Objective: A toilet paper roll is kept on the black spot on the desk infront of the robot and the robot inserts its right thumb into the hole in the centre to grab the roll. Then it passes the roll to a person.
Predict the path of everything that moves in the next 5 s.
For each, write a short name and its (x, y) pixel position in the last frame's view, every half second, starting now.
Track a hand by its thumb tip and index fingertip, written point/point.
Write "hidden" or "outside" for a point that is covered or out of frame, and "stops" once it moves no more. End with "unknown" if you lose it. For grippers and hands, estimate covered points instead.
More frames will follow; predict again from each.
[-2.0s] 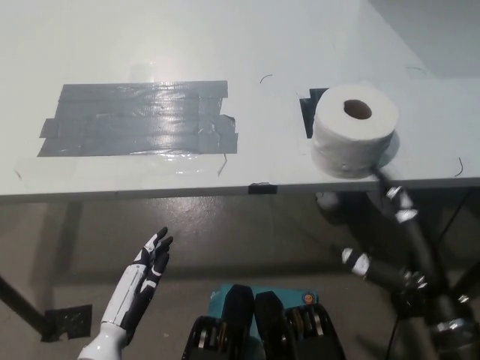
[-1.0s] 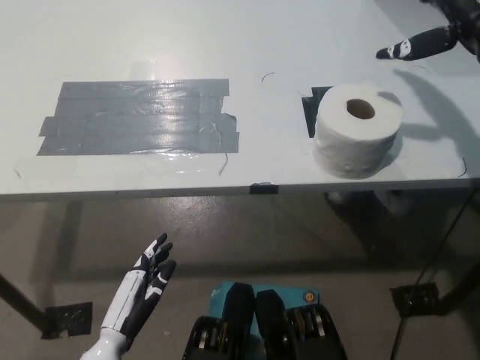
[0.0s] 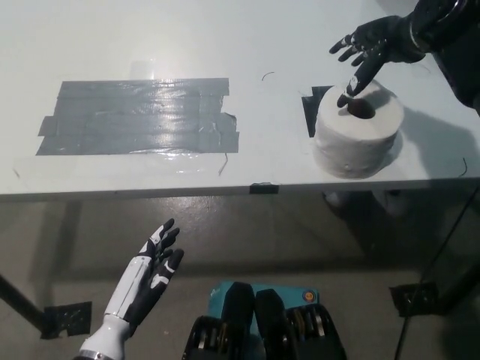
white toilet paper roll: (357, 130) (357, 130) (357, 130) (357, 130) (357, 130) (357, 130) (356, 130) (355, 130) (353, 130) (348, 124) (355, 119)
left robot hand: (181, 250)/(173, 219) (181, 245)/(174, 215) (181, 243)/(175, 214) (182, 245)/(176, 214) (181, 241)/(177, 212) (182, 240)/(179, 210) (183, 236)/(179, 206) (181, 232)/(180, 203) (181, 229)/(180, 200) (181, 224)/(181, 196) (181, 219)/(181, 191)
right robot hand: (339, 105)/(330, 52) (360, 104)/(353, 52) (362, 104)/(358, 49) (355, 102)/(351, 44) (365, 100)/(353, 50) (367, 103)/(355, 50) (362, 115)/(347, 66) (360, 120)/(344, 71) (353, 119)/(336, 80) (347, 112)/(338, 79) (365, 104)/(363, 75)

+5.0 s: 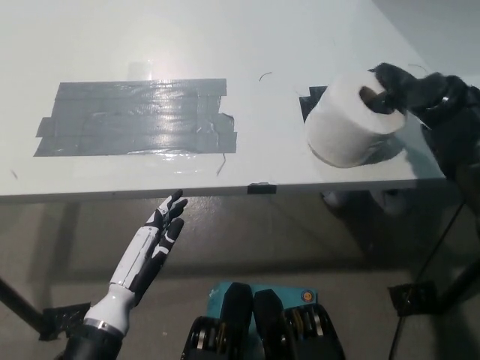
white toilet paper roll: (355, 119) (373, 110) (383, 103) (369, 107) (365, 78) (361, 54) (369, 45) (360, 45) (297, 39) (286, 83) (276, 54)
left robot hand: (181, 219)/(181, 191) (181, 220)/(180, 191) (181, 218)/(180, 191) (182, 209)/(181, 182) (187, 204)/(183, 176) (193, 198)/(185, 168) (197, 199)/(186, 167) (200, 205)/(188, 174) (205, 211)/(188, 175) (203, 214)/(189, 175) (209, 207)/(199, 168)
right robot hand: (365, 104)/(363, 75) (389, 115)/(390, 84) (390, 120)/(380, 90) (375, 122)/(360, 90) (370, 96)/(343, 58) (366, 74)/(337, 49) (374, 65)/(346, 40) (365, 62)/(340, 37) (315, 56)/(318, 28) (299, 92)/(316, 64) (289, 57)/(319, 24)
human hand: outside outside outside outside outside outside (273, 12)/(288, 28) (234, 71)/(257, 132) (225, 65)/(252, 131) (236, 40)/(249, 125) (229, 29)/(245, 101)

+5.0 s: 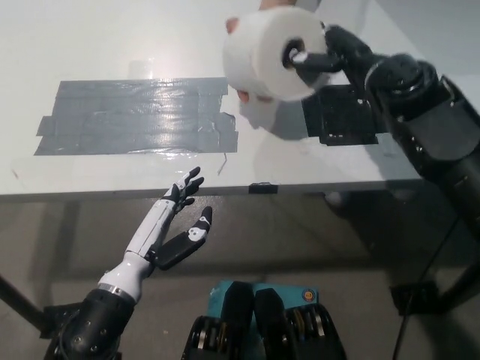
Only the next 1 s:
right robot hand: (289, 57)/(319, 24) (370, 9)/(394, 4) (340, 82)/(367, 1)

